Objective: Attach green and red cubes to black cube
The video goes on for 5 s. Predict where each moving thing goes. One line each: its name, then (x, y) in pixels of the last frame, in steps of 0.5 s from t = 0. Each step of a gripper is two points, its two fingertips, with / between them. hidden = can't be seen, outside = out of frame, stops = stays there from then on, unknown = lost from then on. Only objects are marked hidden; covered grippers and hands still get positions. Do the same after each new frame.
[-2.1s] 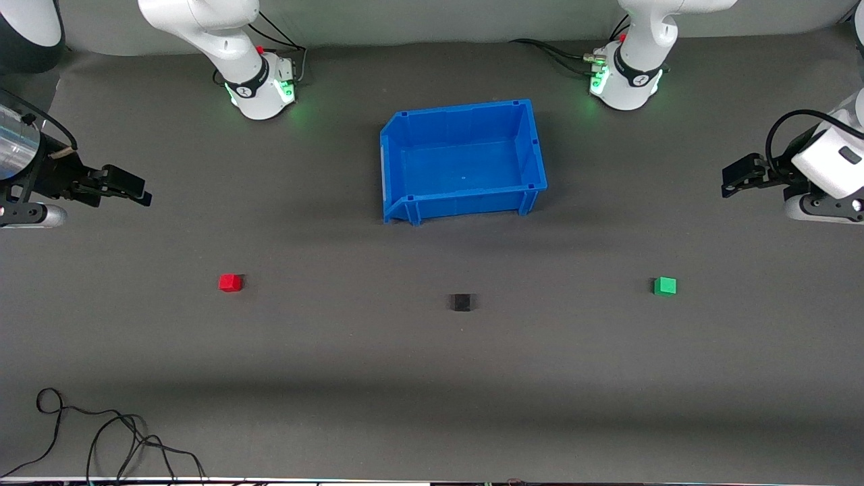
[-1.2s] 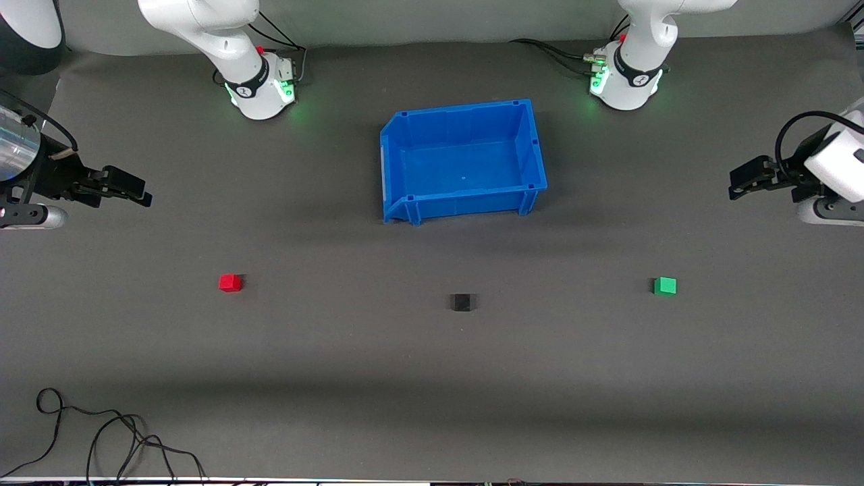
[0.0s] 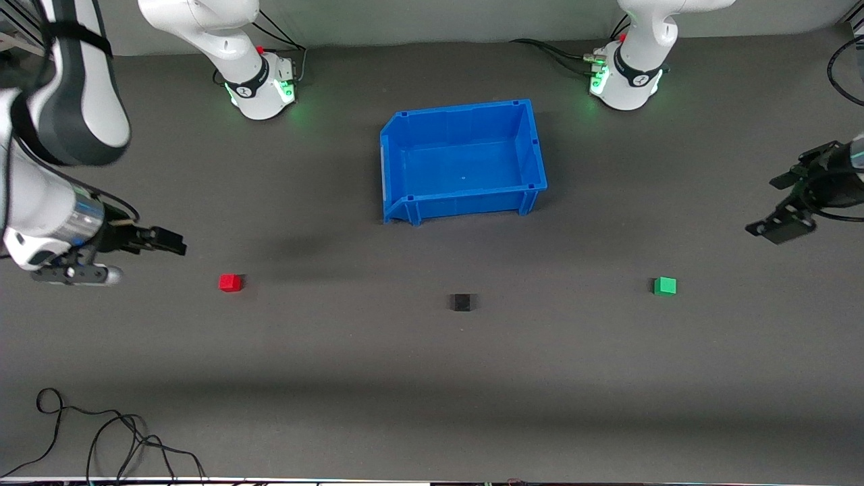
red cube: (231, 282) (231, 282) (231, 282) (231, 282) (231, 282) (231, 282) (231, 282) (233, 284) (241, 290) (265, 296) (306, 303)
green cube: (664, 286) (664, 286) (664, 286) (664, 286) (664, 286) (664, 286) (664, 288) (650, 301) (604, 306) (546, 306) (508, 303)
robot's left gripper: (751, 229)/(774, 187) (770, 262)/(764, 211) (748, 291)/(734, 246) (711, 303)/(702, 263) (679, 306)/(676, 270) (671, 302)/(669, 269) (668, 294)/(667, 280) (664, 315)/(662, 300) (619, 324)/(616, 309) (547, 314)/(546, 299) (501, 308)/(500, 294)
robot's right gripper: (141, 249)/(182, 250) (177, 281)/(214, 283) (202, 288)/(236, 290) (215, 289)/(247, 292) (220, 288)/(245, 290) (220, 289)/(241, 291) (223, 290)/(238, 291) (223, 290)/(237, 291) (224, 294)/(236, 297) (257, 298)/(266, 307) (308, 303)/(314, 315)

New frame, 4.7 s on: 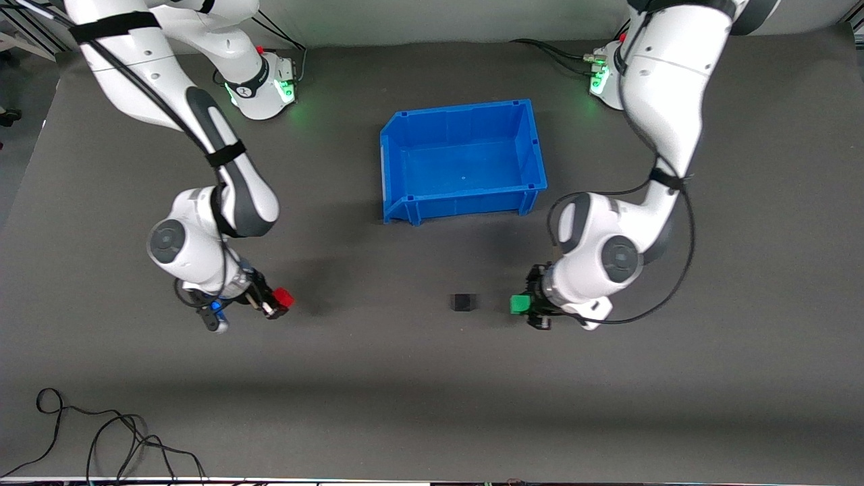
red cube: (281, 298) (321, 305) (359, 312) (381, 308) (402, 304) (423, 301) stops
green cube: (520, 304) (500, 303) (481, 302) (473, 301) (465, 301) (458, 300) stops
black cube: (462, 302) (462, 302) (462, 302) (455, 302) (447, 301) (440, 301) stops
robot's left gripper: (523, 313)/(523, 298) (496, 309)/(494, 295) (485, 310)/(484, 296) (478, 309)/(476, 296) (464, 306)/(462, 293) (462, 313)/(459, 286) (488, 330)/(484, 295) (559, 346)/(559, 307) (612, 341)/(620, 301) (670, 313)/(693, 277) (723, 257)/(766, 239)
robot's right gripper: (275, 300)/(283, 311) (327, 304)/(331, 317) (355, 309)/(357, 324) (389, 300)/(389, 315) (402, 296)/(402, 311) (415, 298)/(414, 313) (416, 302)/(415, 316) (417, 301)/(416, 315) (419, 300)/(419, 314) (419, 296)/(419, 311) (415, 293)/(413, 328)

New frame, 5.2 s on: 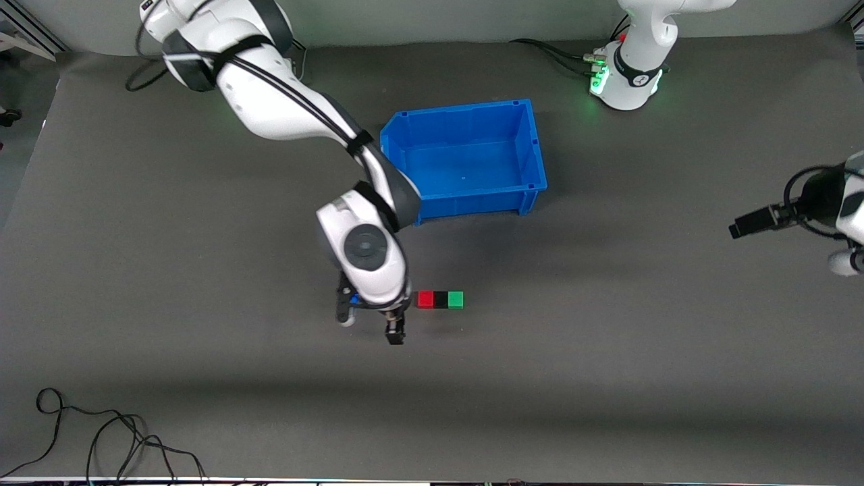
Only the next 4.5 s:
robot's left gripper: (734, 233)/(784, 221) (745, 210)/(801, 207) (741, 202)/(799, 201) (731, 200)/(789, 202) (733, 199)/(793, 201) stops
robot's right gripper: (402, 296)/(401, 334) (315, 266)/(325, 311) (174, 223)/(206, 258) (64, 205)/(112, 219) (63, 215)/(114, 222) (72, 216)/(122, 218) (78, 217)/(128, 218) (79, 215)/(130, 217) (86, 213)/(136, 215) (87, 213)/(137, 215)

